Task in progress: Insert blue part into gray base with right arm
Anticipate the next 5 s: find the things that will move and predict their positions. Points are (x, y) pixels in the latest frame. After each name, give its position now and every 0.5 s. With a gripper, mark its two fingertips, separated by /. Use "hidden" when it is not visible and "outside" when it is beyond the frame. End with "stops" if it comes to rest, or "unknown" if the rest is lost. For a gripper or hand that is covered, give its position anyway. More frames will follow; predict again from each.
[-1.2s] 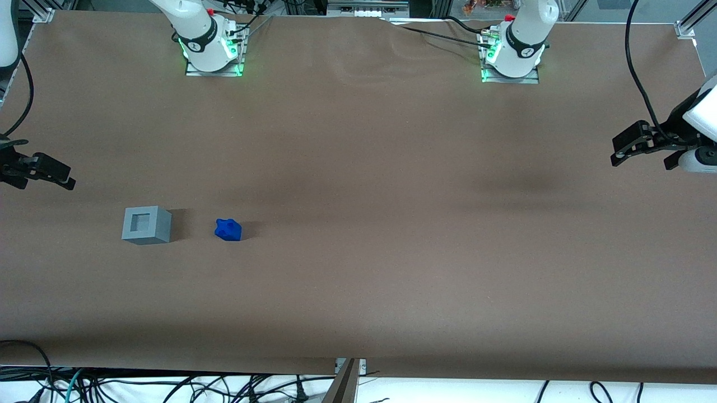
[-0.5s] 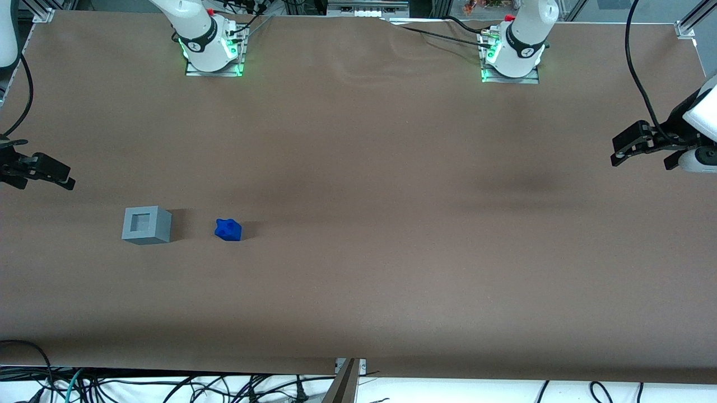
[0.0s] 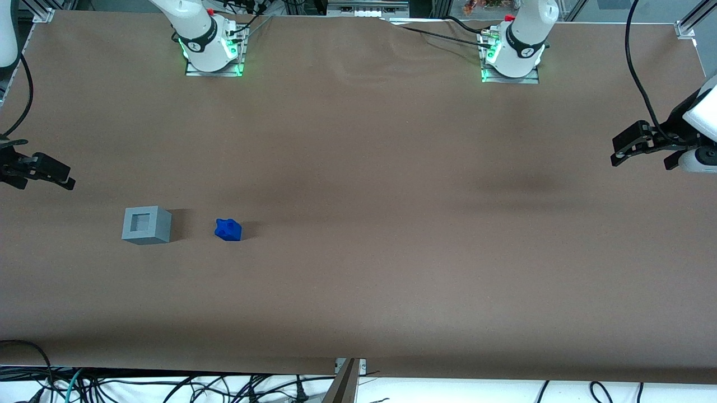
blue part: (229, 229) (229, 229) (229, 229) (229, 229) (229, 229) (229, 229) (229, 229) (229, 229) (227, 231) (226, 232) (204, 230)
gripper: (29, 186)/(72, 186) (29, 186)/(72, 186) (29, 186)/(72, 186) (70, 195)/(111, 192) (131, 218)/(168, 212) (173, 227)/(208, 223) (195, 228)/(227, 226) (206, 227)/(236, 227) (207, 228)/(237, 229) (216, 229)/(232, 229) (201, 232)/(218, 232)

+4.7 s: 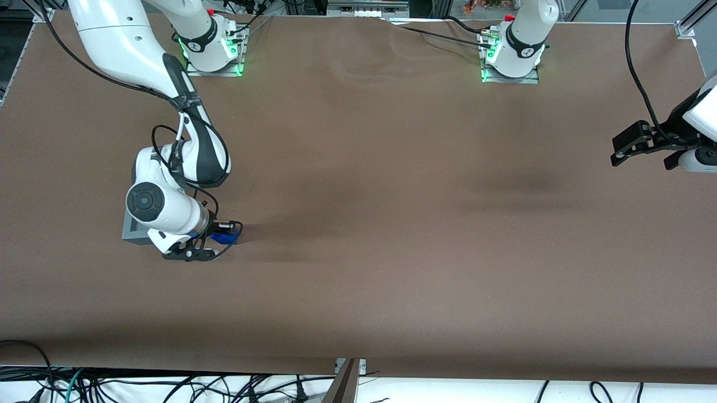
blue part: (225, 233) (185, 227) (145, 220) (133, 219) stops
gripper: (214, 232)/(230, 232) (169, 229)/(187, 228) (119, 219)/(138, 217) (115, 214)/(133, 213) (116, 216)/(134, 214) (118, 220)/(136, 218) (118, 220)/(136, 219) (123, 221)/(140, 219) (116, 222)/(143, 220) (87, 226)/(125, 223) (74, 212)/(116, 205)

